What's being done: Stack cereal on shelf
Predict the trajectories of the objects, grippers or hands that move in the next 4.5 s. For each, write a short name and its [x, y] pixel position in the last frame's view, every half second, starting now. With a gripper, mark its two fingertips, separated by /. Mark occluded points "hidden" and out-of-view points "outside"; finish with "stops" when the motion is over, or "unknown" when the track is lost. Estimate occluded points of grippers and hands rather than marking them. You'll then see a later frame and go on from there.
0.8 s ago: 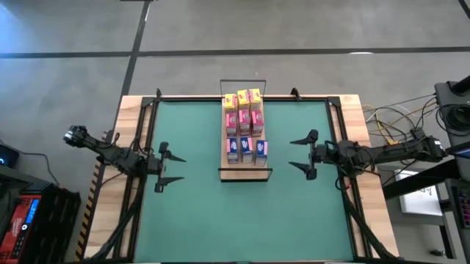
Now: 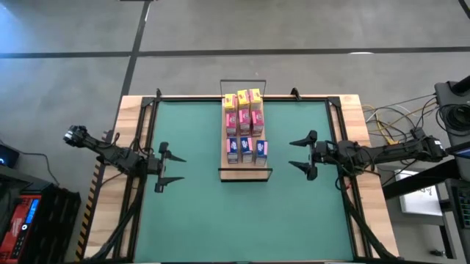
robot's left gripper: [186, 162]/[185, 177] [186, 158]/[186, 172] [181, 143]/[186, 155] stops

